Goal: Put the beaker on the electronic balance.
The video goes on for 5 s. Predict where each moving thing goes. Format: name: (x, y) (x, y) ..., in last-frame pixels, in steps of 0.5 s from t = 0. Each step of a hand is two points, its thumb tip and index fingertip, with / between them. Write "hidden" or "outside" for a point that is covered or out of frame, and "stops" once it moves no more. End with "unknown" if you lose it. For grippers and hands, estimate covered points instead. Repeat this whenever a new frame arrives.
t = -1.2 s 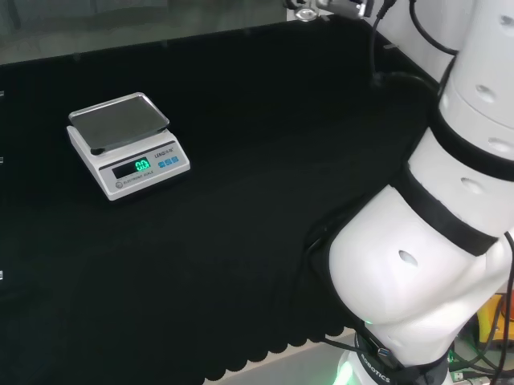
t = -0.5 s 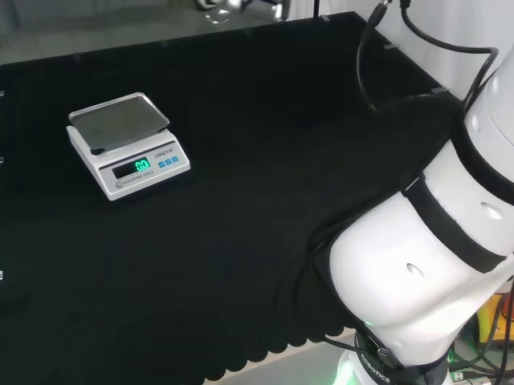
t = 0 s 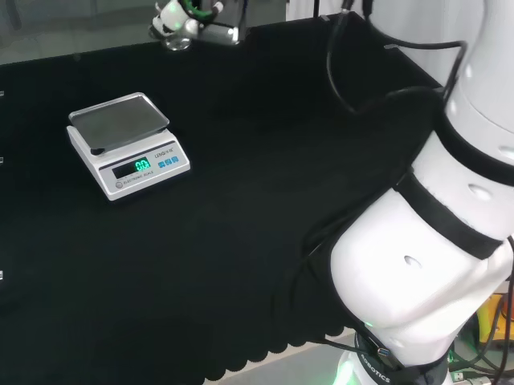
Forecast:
clear glass beaker: (173, 26) (139, 44) (115, 62) (109, 81) (111, 96) (112, 101) (114, 104) (117, 107) (115, 102) (112, 99) (112, 99)
robot hand: (154, 32)/(177, 22) (120, 49)/(142, 39) (97, 67)/(119, 57) (92, 87)/(114, 76) (94, 101)/(116, 90) (96, 108)/(118, 95) (99, 112)/(121, 99) (102, 116)/(123, 102) (95, 102)/(121, 92) (95, 85)/(126, 78) (115, 60)/(155, 52)

